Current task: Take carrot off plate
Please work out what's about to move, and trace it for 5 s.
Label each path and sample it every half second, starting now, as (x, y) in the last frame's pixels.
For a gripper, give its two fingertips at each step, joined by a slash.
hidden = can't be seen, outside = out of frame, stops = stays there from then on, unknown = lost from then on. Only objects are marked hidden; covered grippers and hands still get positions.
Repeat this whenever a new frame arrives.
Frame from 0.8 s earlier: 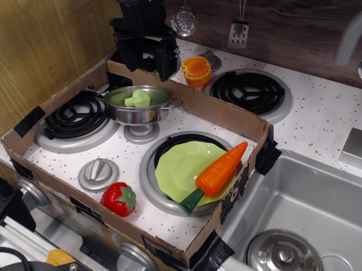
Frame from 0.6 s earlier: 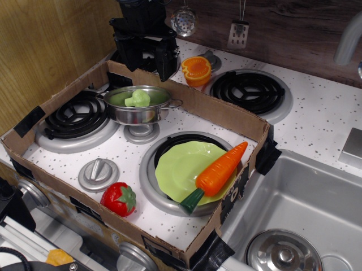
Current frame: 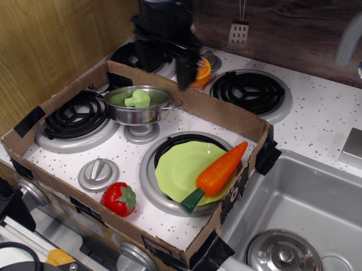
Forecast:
orange toy carrot with green stem: (217, 175) (217, 175) (217, 175) (209, 172) (204, 177) (197, 162) (151, 122) (118, 111) (92, 119) (81, 135) (81, 150)
black robot gripper: (148, 71)/(183, 89) (166, 102)/(205, 126) (181, 142)/(223, 165) (184, 164)/(226, 186) (187, 171)/(218, 187) (185, 159)/(211, 173) (146, 121)/(166, 133) (116, 110)/(133, 122) (90, 118)/(102, 130) (79, 135)/(88, 147) (77, 147)/(88, 163)

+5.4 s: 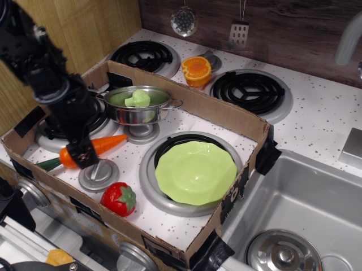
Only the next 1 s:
black robot gripper: (75, 143)/(89, 167) (96, 117)/(114, 140) (116, 101)/(144, 123)

